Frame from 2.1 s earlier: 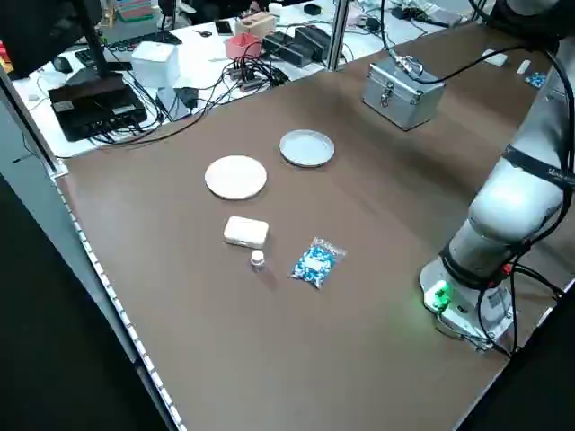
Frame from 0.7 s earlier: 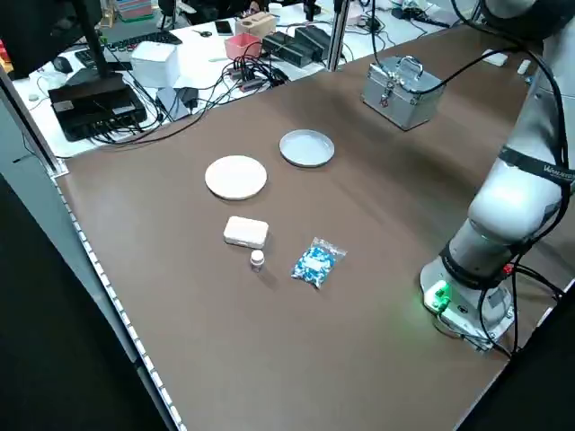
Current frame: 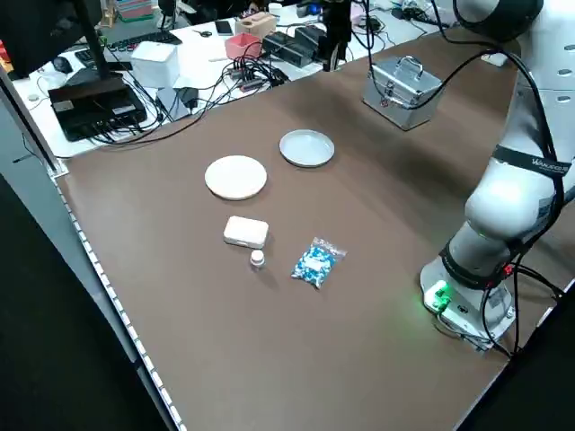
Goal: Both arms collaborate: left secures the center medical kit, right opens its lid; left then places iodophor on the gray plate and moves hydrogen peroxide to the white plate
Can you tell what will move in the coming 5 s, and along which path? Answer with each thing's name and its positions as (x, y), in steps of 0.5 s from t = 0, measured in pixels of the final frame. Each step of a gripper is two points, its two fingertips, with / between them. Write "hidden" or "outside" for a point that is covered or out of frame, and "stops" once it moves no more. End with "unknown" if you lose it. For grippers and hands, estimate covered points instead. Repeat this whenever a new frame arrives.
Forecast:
black robot gripper: (325, 66)/(343, 61) (338, 74)/(356, 75) (350, 82)/(369, 88) (362, 90)/(380, 100) (368, 93)/(387, 103) (374, 96)/(392, 106) (377, 97)/(391, 105) (380, 98)/(390, 104) stops

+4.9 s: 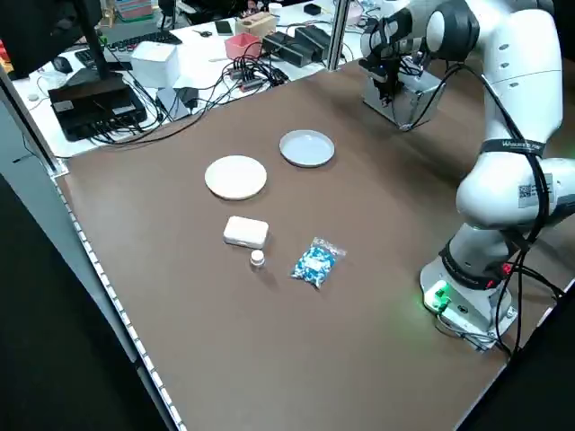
silver medical kit lid: (407, 75) (407, 75) (407, 75) (407, 75) (408, 74) (410, 71) (411, 67) (414, 64) (419, 59) (423, 56) (426, 55)

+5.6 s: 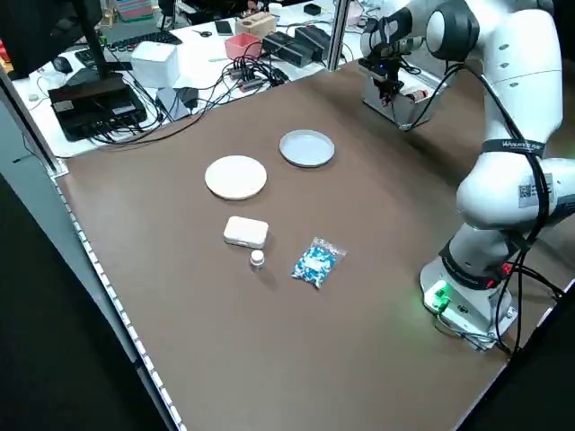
black robot gripper: (383, 100)/(388, 103) (378, 92)/(388, 97) (373, 84)/(387, 92) (369, 76)/(388, 86) (373, 67)/(392, 77) (378, 58)/(397, 68) (392, 59)/(410, 67) (403, 64)/(421, 70) (408, 68)/(423, 74) (412, 72)/(425, 77) (414, 77)/(427, 83)

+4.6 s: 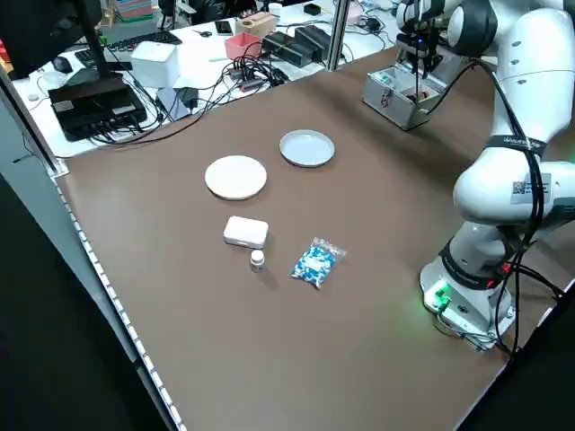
brown iodophor bottle with orange cap: (417, 97) (417, 97) (417, 97) (417, 97) (417, 97) (417, 97) (417, 97) (417, 97) (417, 95) (418, 89) (419, 83)
black robot gripper: (412, 73)/(426, 78) (415, 78)/(428, 84) (416, 82)/(428, 88) (417, 86)/(429, 92) (418, 88)/(429, 94) (418, 90)/(429, 96) (419, 92)/(429, 98) (419, 93)/(428, 98) (420, 91)/(427, 95) (420, 84)/(428, 89) (420, 77)/(429, 83)

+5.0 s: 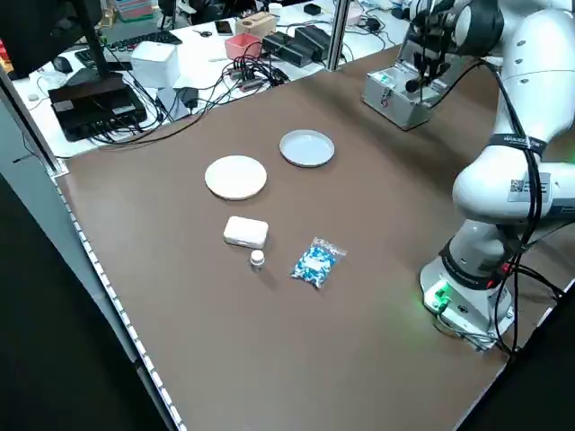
brown iodophor bottle with orange cap: (419, 83) (396, 65) (373, 47) (350, 36) (325, 47) (305, 60) (303, 75) (302, 90) (303, 103) (304, 117) (307, 128)
black robot gripper: (420, 77)/(429, 83) (398, 59)/(406, 65) (376, 40)/(384, 47) (352, 27)/(360, 35) (326, 39)/(334, 46) (305, 52)/(313, 59) (301, 67)/(309, 73) (299, 82)/(308, 87) (300, 96)/(309, 101) (300, 110)/(309, 115) (304, 121)/(313, 126)

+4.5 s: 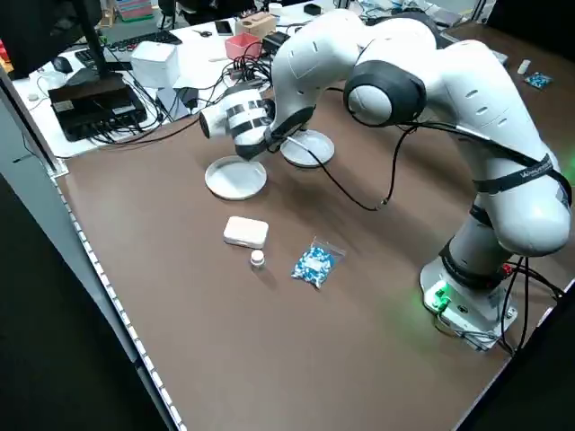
brown iodophor bottle with orange cap: (304, 118) (307, 129) (308, 134) (307, 137) stops
black robot gripper: (300, 110)/(309, 116) (304, 122)/(313, 126) (304, 126)/(314, 130) (303, 129)/(315, 133) (304, 120)/(318, 126) (310, 96)/(326, 104) (317, 71)/(334, 82) (335, 63)/(350, 72) (362, 65)/(371, 70) (379, 68)/(387, 69) (385, 73)/(397, 70)

